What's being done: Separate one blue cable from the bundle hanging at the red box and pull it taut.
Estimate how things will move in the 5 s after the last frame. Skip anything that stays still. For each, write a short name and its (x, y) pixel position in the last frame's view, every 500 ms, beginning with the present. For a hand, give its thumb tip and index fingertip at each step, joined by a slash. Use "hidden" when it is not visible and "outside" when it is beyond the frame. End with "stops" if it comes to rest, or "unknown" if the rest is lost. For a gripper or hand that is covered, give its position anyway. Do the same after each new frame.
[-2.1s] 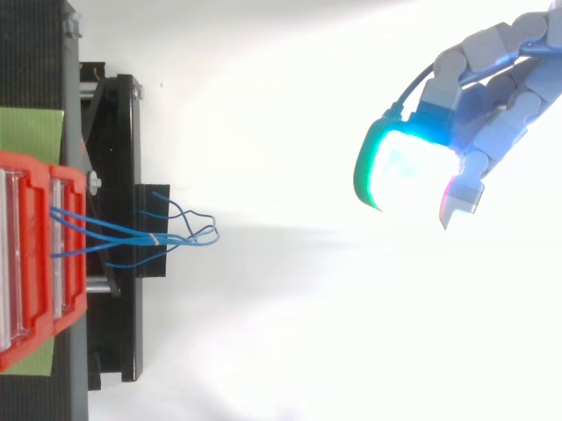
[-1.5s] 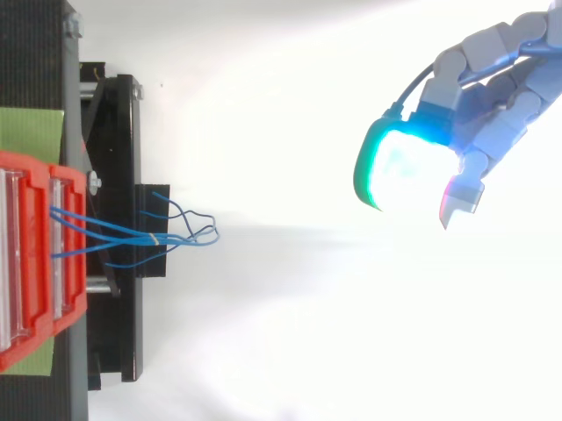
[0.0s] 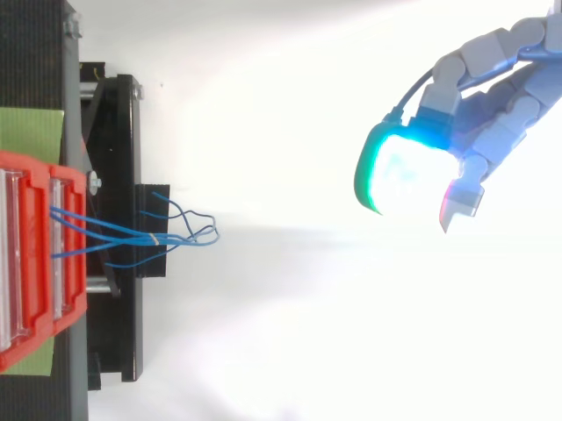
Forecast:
blue cable bundle: (145, 236) (145, 236) (145, 236) (145, 236) (145, 236) (145, 236) (144, 241) (143, 248) (143, 245) (143, 245) (145, 249)
five-fingered robot hand: (559, 258)/(390, 213) (451, 200)/(321, 176) (344, 142)/(253, 139) (289, 173)/(217, 165) (249, 225)/(190, 207) (225, 235)/(163, 220) (214, 246)/(148, 232) (210, 258)/(140, 244) (201, 260)/(133, 244) (195, 280)/(129, 257) (194, 304)/(139, 277)

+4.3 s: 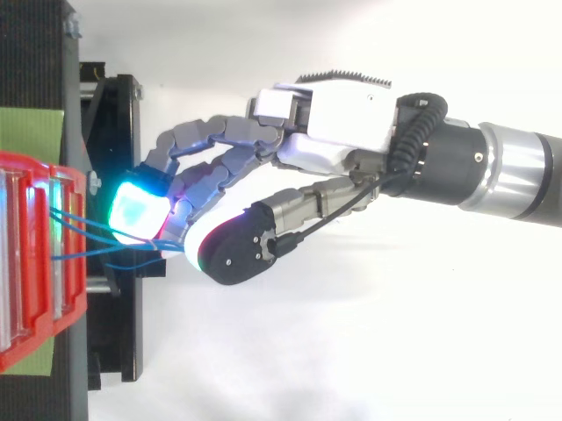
blue cable bundle: (142, 243) (143, 247) (148, 251) (153, 251) (161, 249) (166, 247) (167, 247) (169, 242) stops
five-fingered robot hand: (195, 261)/(129, 245) (195, 310)/(130, 275) (192, 296)/(153, 281) (191, 283)/(166, 286) (208, 287)/(179, 286) (211, 290)/(186, 288) (214, 300)/(191, 292) (226, 295)/(196, 283) (213, 283)/(198, 281) (208, 277)/(198, 279) (205, 270)/(200, 277)

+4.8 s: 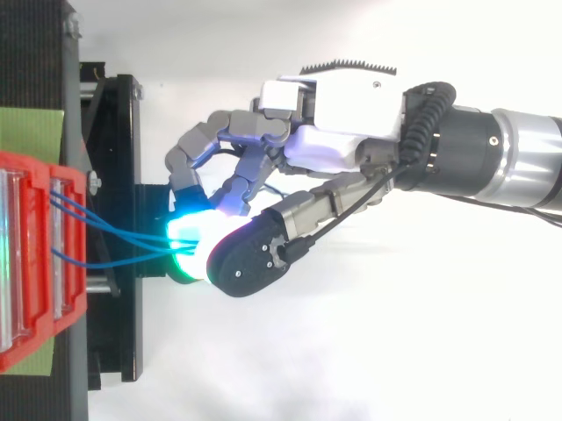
blue cable bundle: (171, 239) (171, 238) (171, 237) (171, 239) (169, 246) (167, 250) (169, 246) (172, 231) (173, 225) stops
five-fingered robot hand: (205, 273)/(198, 278) (203, 266)/(201, 275) (201, 259)/(204, 272) (204, 260)/(202, 273) (212, 276)/(195, 279) (212, 291)/(195, 284) (215, 289)/(201, 276) (230, 274)/(209, 257) (226, 256)/(201, 251) (224, 256)/(198, 251) (227, 263)/(203, 253)

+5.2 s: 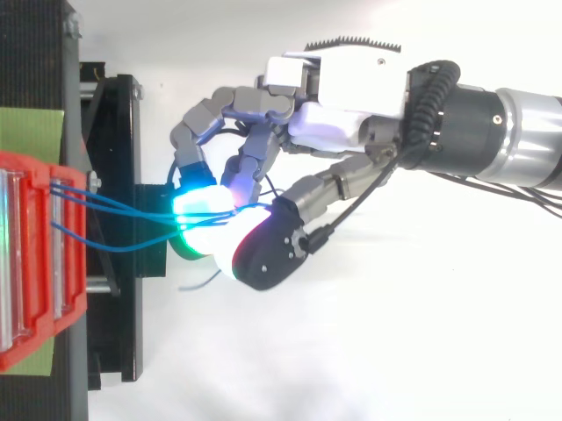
five-fingered robot hand: (228, 267)/(205, 254) (223, 263)/(205, 254) (219, 259)/(206, 254) (219, 260)/(206, 256) (219, 262)/(206, 257) (235, 281)/(213, 252) (227, 258)/(213, 246) (216, 243)/(208, 248) (224, 256)/(210, 251) (233, 269)/(212, 252) (225, 264)/(206, 255)

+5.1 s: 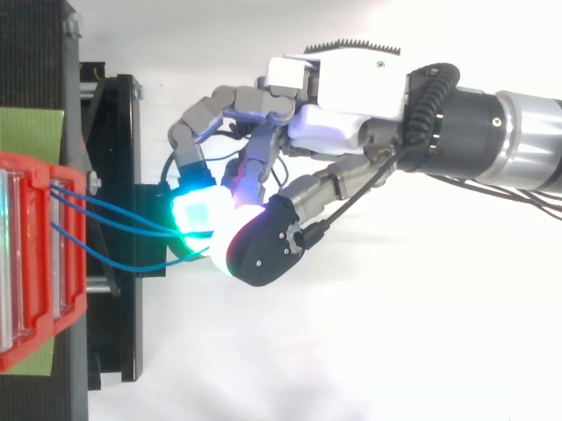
blue cable bundle: (175, 232) (174, 246) (174, 238) (175, 233) (175, 230) (175, 230) (176, 225) (176, 221) (176, 223) (176, 226) (175, 228)
five-fingered robot hand: (223, 262)/(205, 255) (236, 285)/(207, 253) (231, 274)/(207, 252) (225, 262)/(202, 255) (226, 255)/(196, 256) (224, 274)/(198, 258) (223, 259)/(198, 252) (219, 252)/(201, 247) (223, 259)/(200, 248) (226, 261)/(201, 249) (220, 262)/(198, 252)

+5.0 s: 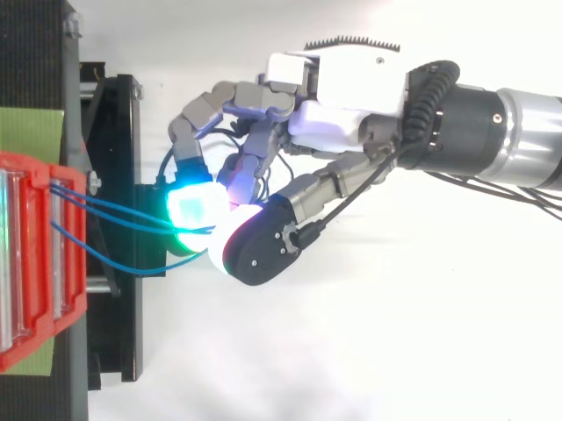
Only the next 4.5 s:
blue cable bundle: (175, 228) (174, 225) (175, 216) (176, 223) stops
five-fingered robot hand: (220, 262)/(198, 252) (206, 241)/(186, 252) (198, 229)/(179, 247) (215, 267)/(189, 255) (212, 260)/(191, 254) (208, 254)/(192, 253) (224, 264)/(198, 249) (217, 240)/(202, 246) (216, 231)/(203, 245) (220, 232)/(202, 245)

